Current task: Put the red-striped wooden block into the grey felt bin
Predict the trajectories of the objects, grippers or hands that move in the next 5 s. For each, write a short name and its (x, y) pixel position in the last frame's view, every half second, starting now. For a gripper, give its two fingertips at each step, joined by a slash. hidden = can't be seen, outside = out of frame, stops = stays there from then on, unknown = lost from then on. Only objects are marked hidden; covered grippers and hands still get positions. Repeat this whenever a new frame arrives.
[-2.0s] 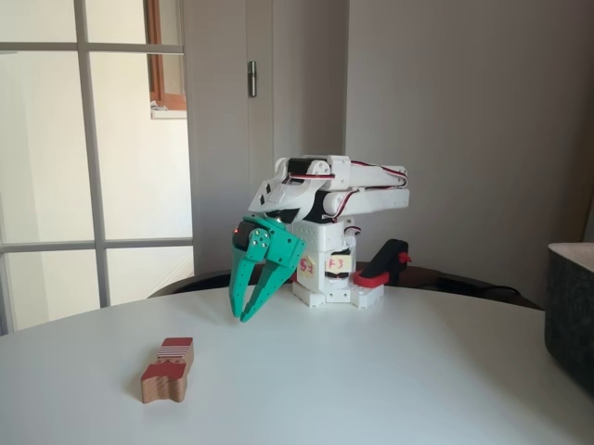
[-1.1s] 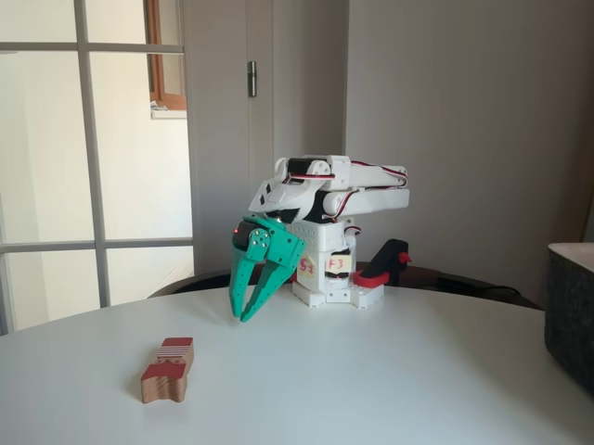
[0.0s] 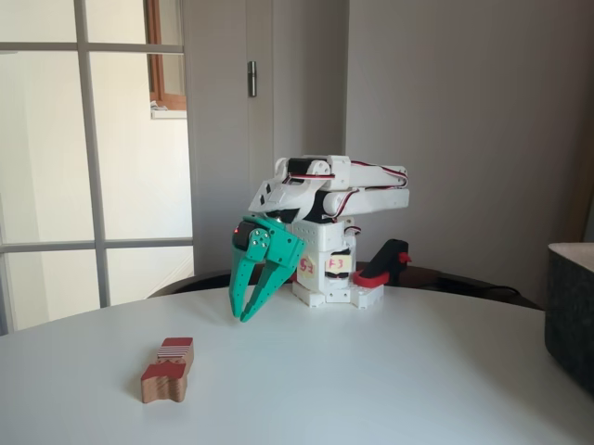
green gripper: (237, 316)/(243, 321) (236, 315)/(241, 320) (223, 223)/(228, 229) (210, 246)/(243, 249) (196, 287)/(261, 286) (164, 315)/(239, 311) (131, 343)/(216, 336) (105, 367)/(195, 356) (95, 373)/(183, 361) (101, 374)/(185, 361) (127, 383)/(197, 364)

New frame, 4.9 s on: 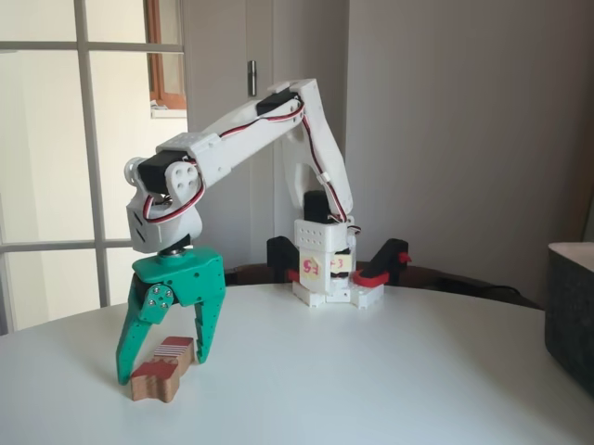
red-striped wooden block: (163, 369) (164, 370) (143, 357) (116, 242) (407, 93) hidden hidden hidden hidden hidden hidden
green gripper: (122, 384)/(201, 362) (140, 381)/(187, 370) (116, 369)/(159, 354) (75, 245)/(134, 238) (399, 83)/(411, 125) outside outside outside (208, 170)/(214, 176) (208, 216)/(215, 221) (217, 287)/(224, 292)

